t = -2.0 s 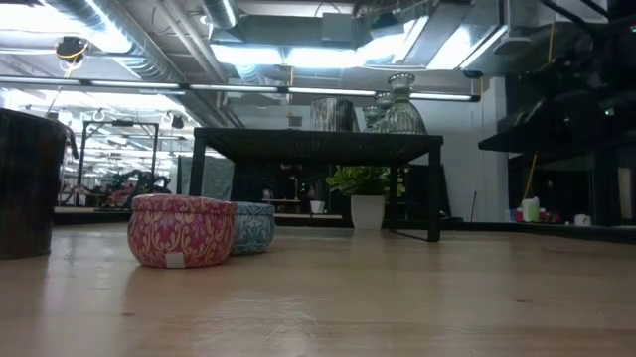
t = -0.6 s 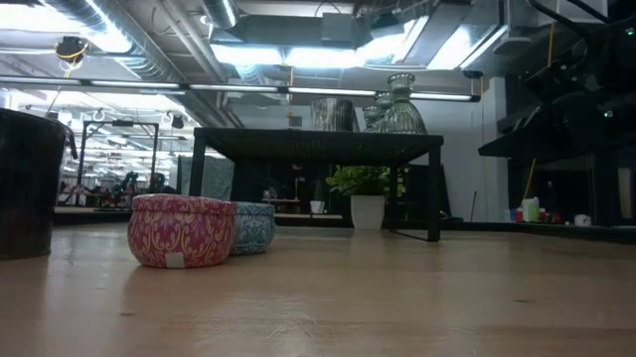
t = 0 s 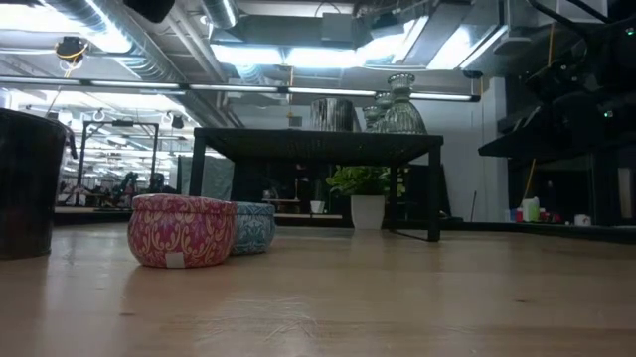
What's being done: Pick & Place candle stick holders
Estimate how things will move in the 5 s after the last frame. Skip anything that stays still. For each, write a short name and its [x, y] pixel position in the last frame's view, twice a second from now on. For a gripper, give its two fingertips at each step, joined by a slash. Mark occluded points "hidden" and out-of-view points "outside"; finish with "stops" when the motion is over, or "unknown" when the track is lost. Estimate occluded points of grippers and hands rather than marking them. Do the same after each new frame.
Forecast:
ribbed silver candle holder: [0, 183] [0, 183] [0, 183] [6, 183] [70, 189] [105, 179] [151, 122] [219, 57] [262, 67] [289, 89] [306, 94]
robot's left gripper: outside outside outside outside [60, 142]/[47, 142] [80, 145]/[79, 145] [114, 70]/[114, 70] [203, 5]/[203, 5] [245, 36]/[245, 36] [286, 56]/[286, 56] [324, 70]/[324, 70]

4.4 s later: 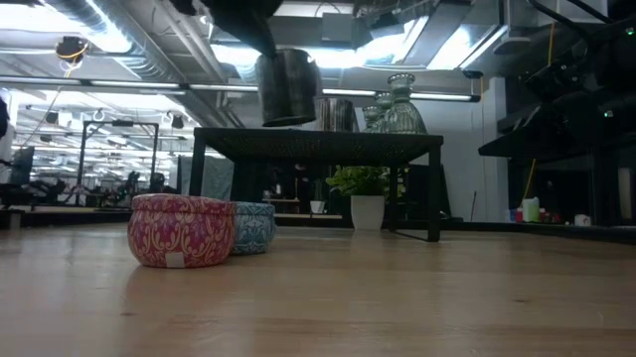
ribbed silver candle holder: [286, 88] [302, 93] [319, 98] [335, 102] stops
robot's left gripper: [276, 56]/[276, 56] [319, 67]/[319, 67] [322, 75]/[322, 75] [332, 71]/[331, 70] [335, 69]/[333, 68] [328, 35]/[325, 31] [325, 19]/[320, 15] [288, 33]/[284, 30] [300, 30]/[297, 28] [300, 21]/[300, 21] [235, 4]/[235, 4]

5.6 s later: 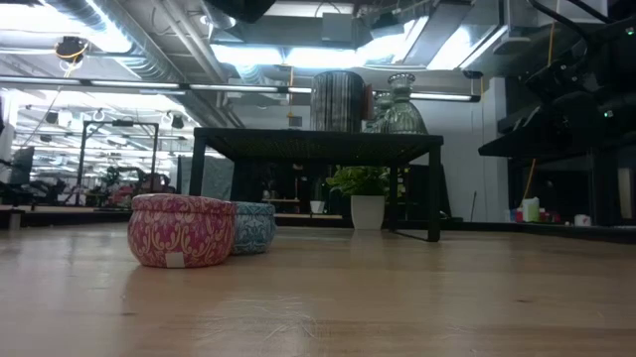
robot's left gripper: [235, 8]/[235, 8] outside [238, 39]/[211, 14] [248, 56]/outside [228, 140]/[207, 129] [234, 152]/[213, 143] [216, 192]/[186, 189] [222, 191]/[194, 189] [229, 204]/[203, 204] [220, 212]/[193, 212] [192, 215]/[164, 215]

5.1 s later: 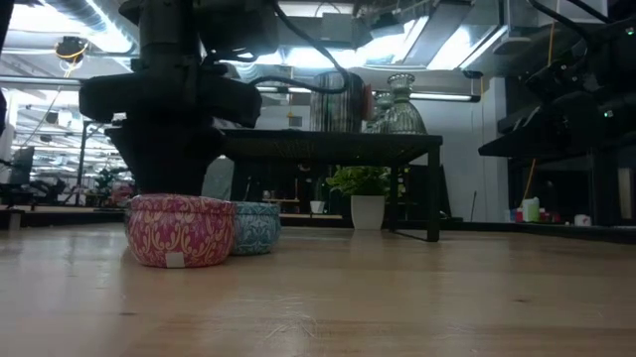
dark patterned candle tin: [159, 222] [129, 221] [109, 221] [101, 221] [101, 221] [101, 221] [101, 221] [101, 221] [105, 221] [111, 221] [113, 221]
robot's left gripper: [188, 215]/[159, 216] [161, 215]/[131, 217] [153, 216]/[126, 216] [178, 215]/[149, 216] [214, 208]/[178, 217] [190, 181]/[153, 192] [166, 116]/[128, 115] [111, 170]/[76, 176] [127, 198]/[98, 199] [135, 200]/[105, 199] [138, 202]/[108, 203]

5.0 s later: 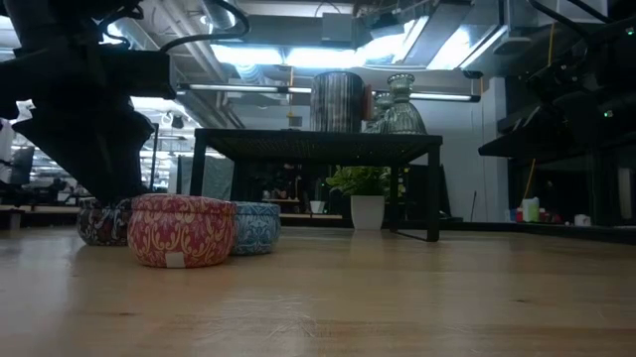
dark patterned candle tin: [113, 221] [114, 221] [117, 221] [144, 162] [188, 62] [226, 15] [258, 47] [263, 85] [266, 111] hidden hidden
robot's left gripper: [138, 202]/[108, 203] [136, 233]/[101, 246] [136, 233]/[108, 241] [153, 206]/[123, 204] [207, 98]/[171, 64] [252, 19]/outside [273, 67]/[259, 48] [266, 104]/[269, 96] [269, 123]/[278, 119] [258, 148]/[269, 145] [260, 152]/[270, 150]

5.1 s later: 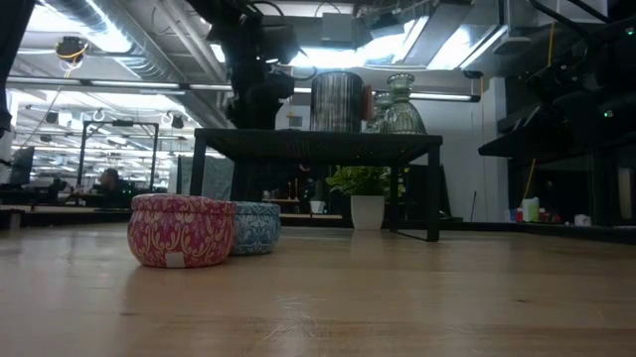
pink patterned candle tin: [182, 231] [182, 231] [182, 231] [182, 231] [182, 231] [182, 231] [182, 231] [182, 231] [182, 231] [172, 231] [147, 231]
robot's left gripper: [260, 152]/[270, 150] [259, 149]/[272, 150] [258, 121]/[272, 119] [263, 86]/[266, 76] [246, 28]/outside [206, 33]/outside [209, 144]/[162, 131] [255, 156]/[253, 152] [275, 165]/[287, 167] [253, 222]/[270, 241] [220, 236]/[234, 254]

